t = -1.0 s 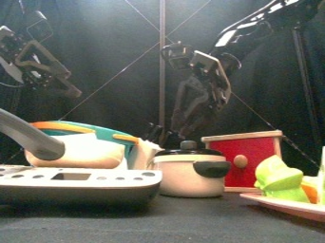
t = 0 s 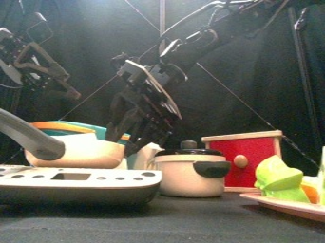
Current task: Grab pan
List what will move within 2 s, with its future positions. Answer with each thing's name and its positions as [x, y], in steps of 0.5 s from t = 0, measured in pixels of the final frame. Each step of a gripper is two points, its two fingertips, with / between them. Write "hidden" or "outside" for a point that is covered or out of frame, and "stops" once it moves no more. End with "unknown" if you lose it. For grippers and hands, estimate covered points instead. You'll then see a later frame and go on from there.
cream pan with gray handle: [67, 146] [71, 145] [74, 144] [78, 144] [82, 145]
teal basket with orange handles: [80, 148] [76, 148] [72, 148] [68, 148] [69, 149]
right gripper: [110, 143]/[127, 155] [112, 145]/[126, 154] [114, 146]/[126, 154] [117, 148]/[125, 153] [120, 148]/[128, 153]

